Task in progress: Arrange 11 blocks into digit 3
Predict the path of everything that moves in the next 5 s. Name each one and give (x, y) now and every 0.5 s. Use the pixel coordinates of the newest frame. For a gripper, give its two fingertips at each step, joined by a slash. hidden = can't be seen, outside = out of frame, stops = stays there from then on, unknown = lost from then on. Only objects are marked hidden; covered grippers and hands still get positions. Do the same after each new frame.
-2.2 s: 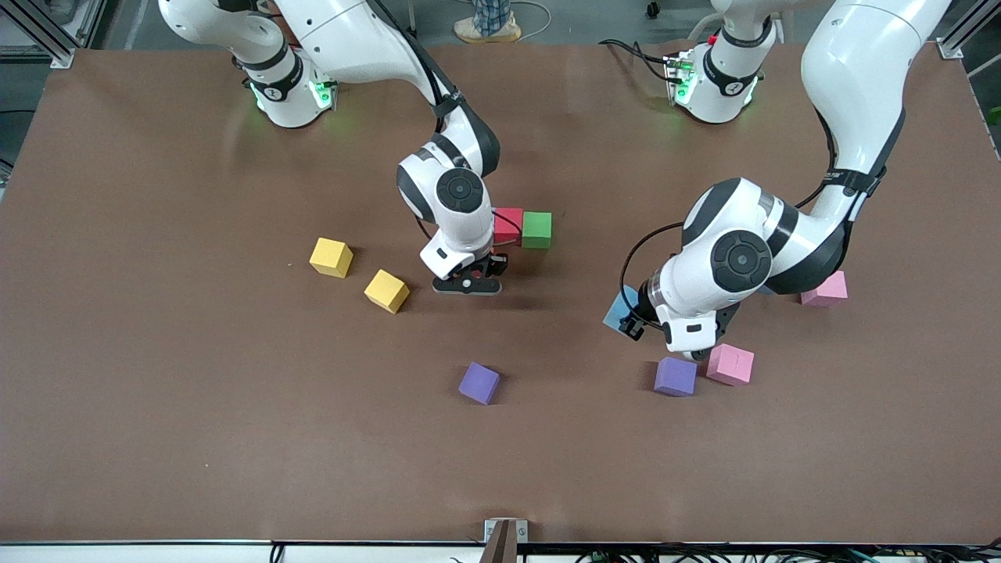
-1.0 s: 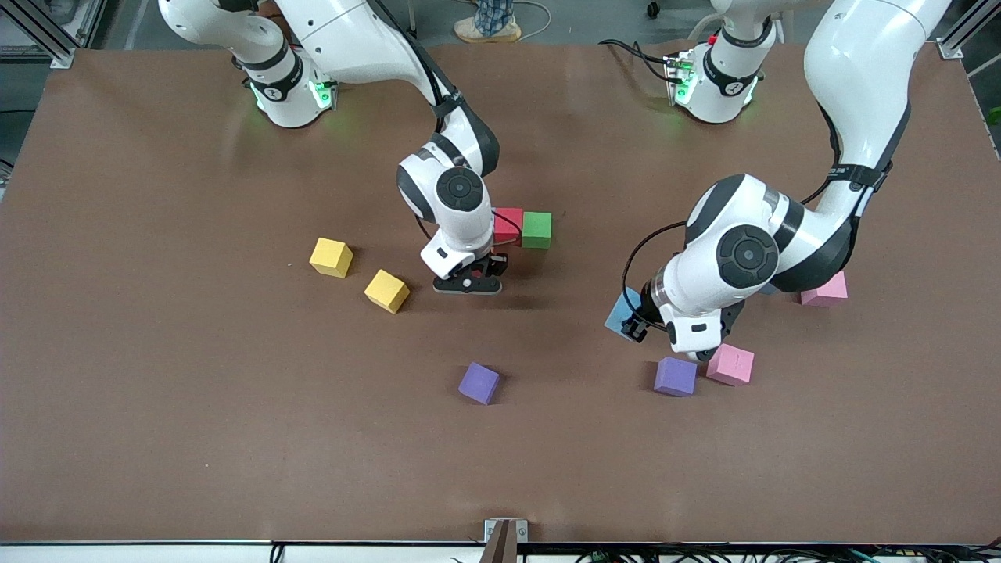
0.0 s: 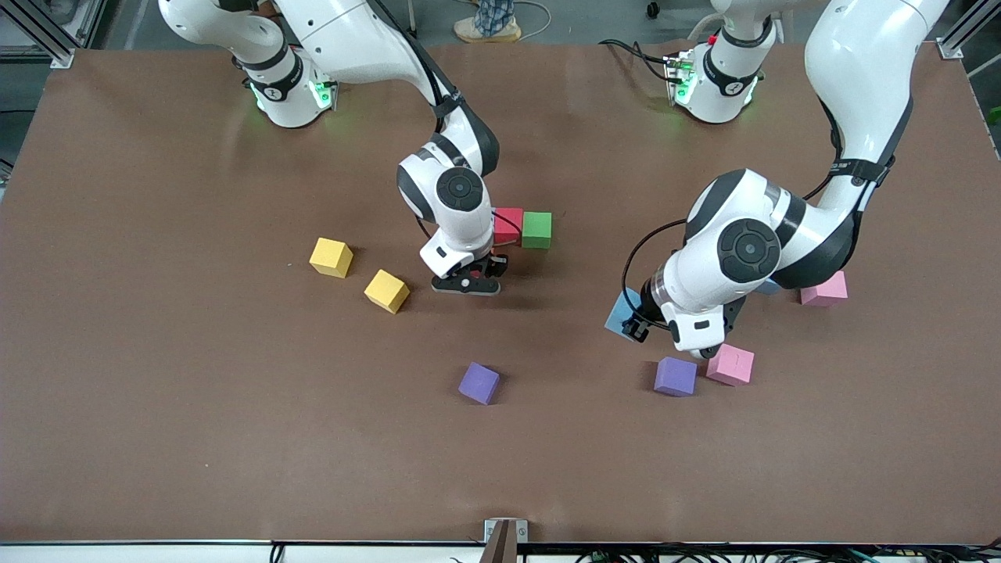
blue cube: (626, 313) (621, 311) (614, 308) (606, 304) (599, 299) (595, 299) (578, 301) (572, 305) (555, 311) (540, 307) (549, 317)
yellow cube: (386, 291) (386, 291) (386, 291) (386, 291) hidden (386, 291) (386, 291) (395, 292) (423, 293) (446, 305) (398, 332)
robot's left gripper: (628, 327)/(642, 304) (624, 325)/(638, 302) (623, 324)/(637, 301) (610, 318)/(624, 296) (603, 311)/(617, 287) (598, 312)/(612, 288) (579, 316)/(592, 293) (577, 318)/(590, 295) (558, 325)/(570, 302) (541, 319)/(550, 295) (553, 329)/(558, 304)
robot's right gripper: (464, 278)/(485, 279) (463, 278)/(486, 279) (453, 277)/(494, 280) (446, 282)/(488, 287) (377, 309)/(417, 322) (350, 297)/(386, 314) (366, 287)/(399, 304) (373, 290)/(395, 302) (411, 290)/(434, 299) (433, 304)/(458, 305) (378, 339)/(404, 338)

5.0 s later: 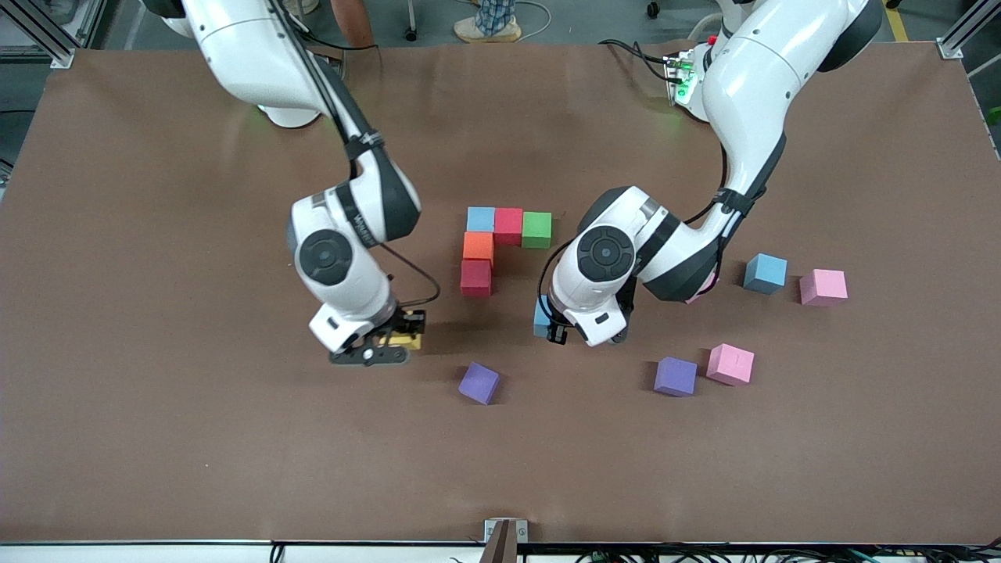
blue cube: (551, 317) (534, 308) (519, 292) (511, 284) stops
yellow cube: (404, 330) (347, 351) (330, 353) (340, 349) (366, 343) (377, 341) (388, 337) (405, 333) (418, 327) (431, 322) (453, 316)
robot's left gripper: (553, 329)/(558, 304) (537, 317)/(539, 293) (522, 302)/(524, 279) (512, 293)/(514, 270) (511, 292)/(513, 269) (510, 288)/(512, 266) (510, 288)/(512, 266) (509, 288)/(511, 265) (508, 288)/(510, 262) (506, 302)/(510, 263) (511, 302)/(518, 260)
robot's right gripper: (384, 336)/(411, 335) (324, 359)/(350, 356) (311, 361)/(338, 357) (319, 357)/(345, 353) (348, 349)/(374, 347) (359, 347)/(384, 346) (364, 346)/(389, 346) (393, 336)/(419, 336) (403, 331)/(428, 331) (410, 328)/(435, 328) (435, 320)/(461, 319)

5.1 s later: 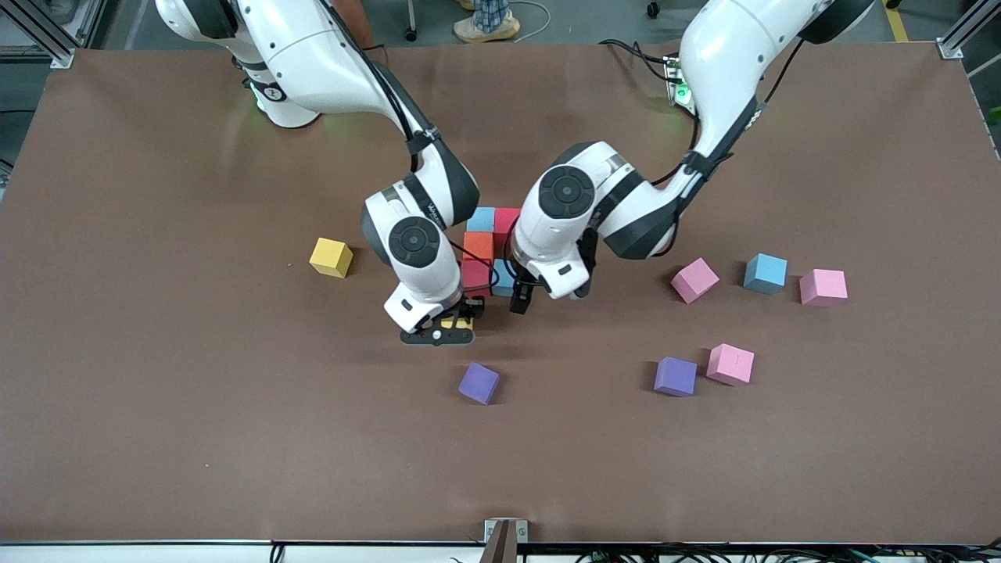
yellow cube: (458, 314) (473, 309) stops
pink cube: (730, 364) (730, 364) (730, 364) (730, 364) (730, 364) (730, 364) (730, 364) (732, 368) (742, 361) (693, 328) (646, 309)
robot's left gripper: (517, 304)/(525, 263) (591, 339)/(608, 295) (654, 364)/(685, 328) (701, 368)/(748, 358) (718, 365)/(764, 371) (716, 367)/(761, 376) (715, 365)/(756, 374) (723, 372)/(750, 375) (744, 367)/(772, 364) (686, 339)/(710, 325) (644, 323)/(662, 303)
robot's right gripper: (442, 320)/(467, 320) (459, 317)/(484, 317) (462, 313)/(487, 314) (462, 311)/(487, 312) (461, 310)/(485, 310) (461, 309)/(485, 310) (462, 308)/(487, 309) (463, 307)/(487, 308) (463, 307)/(487, 308) (464, 306)/(488, 307) (455, 304)/(496, 306)

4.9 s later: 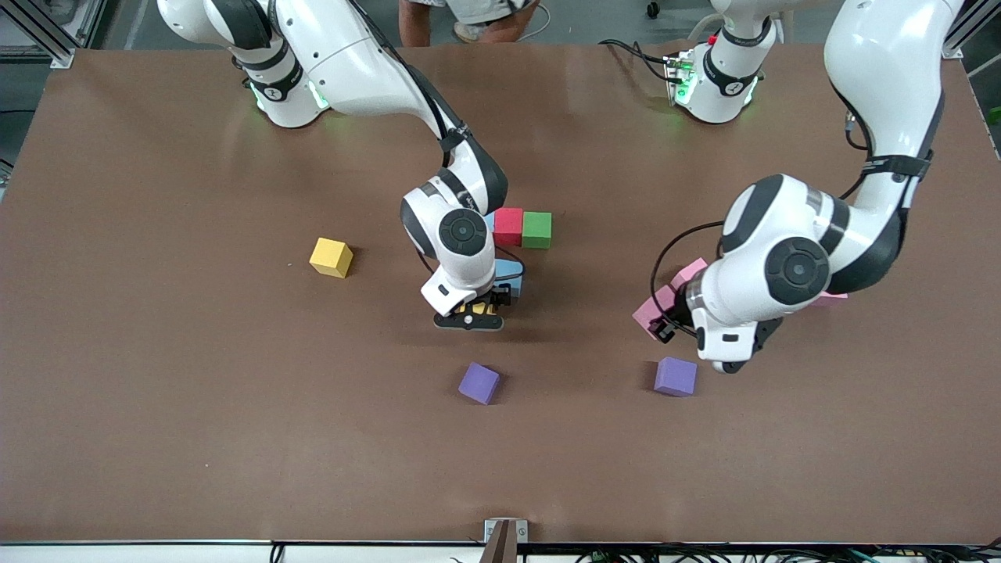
pink cube: (657, 313) (610, 297) (589, 299) (565, 295) (552, 292) (544, 286) (541, 283) stops
robot's left gripper: (656, 326)/(675, 306) (610, 311)/(622, 289) (592, 311)/(596, 287) (567, 306)/(566, 282) (557, 302)/(554, 279) (547, 294)/(544, 272) (545, 294)/(542, 272) (541, 293)/(539, 271) (540, 292)/(538, 270) (537, 290)/(535, 267) (539, 297)/(538, 260)
robot's right gripper: (458, 305)/(493, 306) (456, 306)/(498, 308) (422, 331)/(465, 337) (405, 346)/(448, 355) (419, 352)/(461, 365) (366, 362)/(409, 376) (319, 301)/(361, 314) (307, 257)/(346, 268) (305, 253)/(342, 263) (307, 257)/(343, 267) (315, 259)/(340, 265)

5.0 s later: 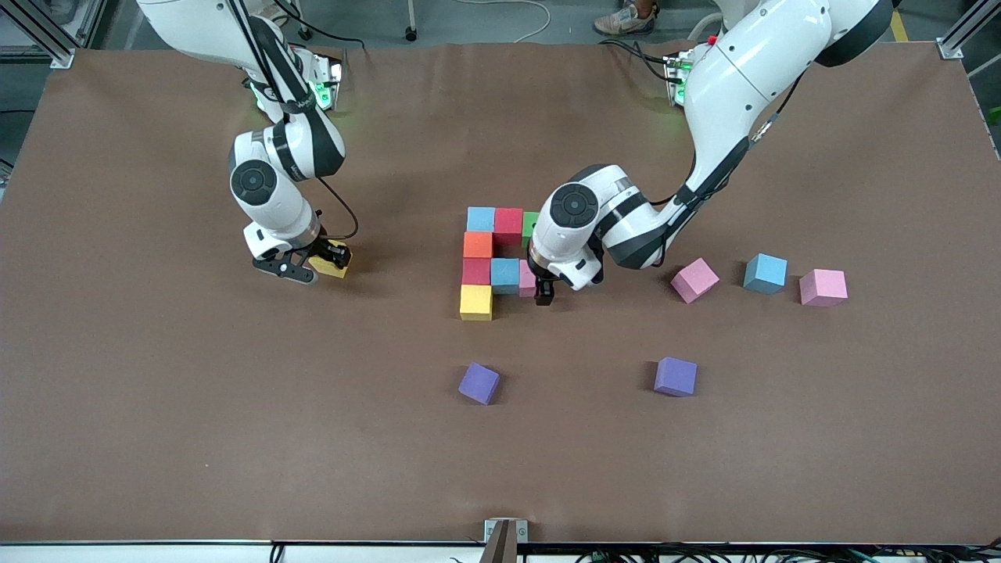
yellow cube: (330, 258) (344, 270) (402, 300) (451, 321) (477, 330) stops
robot's left gripper: (538, 296)/(538, 260) (550, 308)/(555, 267) (590, 331)/(606, 286) (667, 356)/(692, 313) (736, 355)/(771, 317) (761, 354)/(806, 323) (763, 355)/(813, 335) (720, 376)/(767, 362) (688, 389)/(733, 383) (665, 382)/(711, 384) (660, 376)/(705, 384)
robot's right gripper: (314, 258)/(341, 265) (328, 270)/(350, 275) (382, 299)/(407, 301) (436, 325)/(462, 326) (462, 335)/(488, 335) stops

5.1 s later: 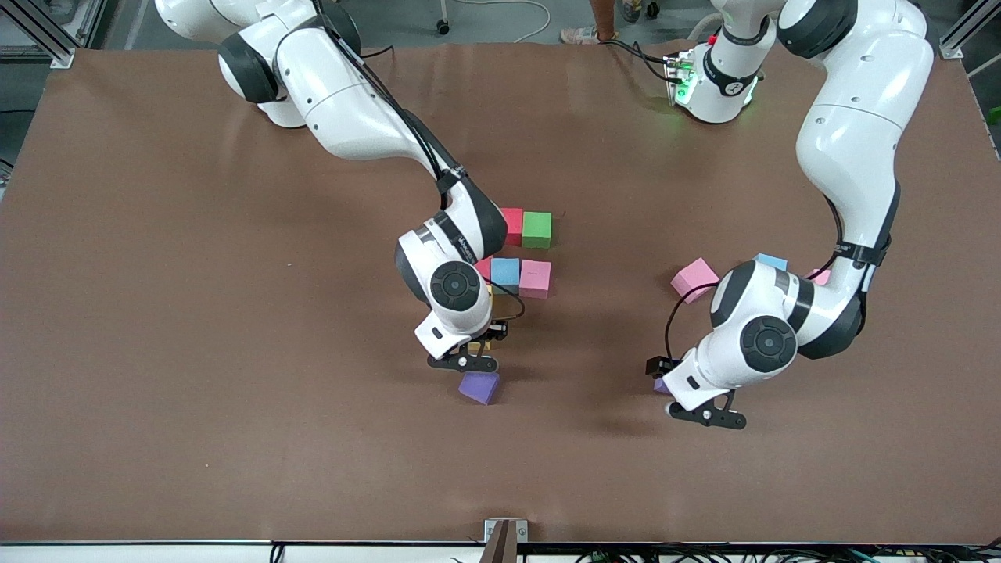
purple cube: (676, 377) (676, 377) (676, 377) (676, 377) (678, 379) (682, 382) (687, 385) (654, 371) (609, 352) (584, 344) (572, 346)
robot's left gripper: (657, 375)/(701, 382) (654, 371)/(697, 382) (654, 370)/(695, 381) (657, 375)/(693, 385) (667, 379)/(694, 386) (680, 392)/(707, 393) (685, 397)/(711, 390) (651, 382)/(674, 366) (604, 364)/(621, 342) (586, 354)/(592, 328) (556, 354)/(556, 328)
robot's right gripper: (461, 336)/(486, 338) (461, 335)/(485, 337) (461, 335)/(485, 337) (456, 334)/(490, 336) (453, 332)/(494, 335) (454, 330)/(496, 333) (444, 337)/(489, 339) (282, 347)/(333, 349) (183, 316)/(240, 315) (84, 279)/(145, 279) (38, 258)/(103, 260)

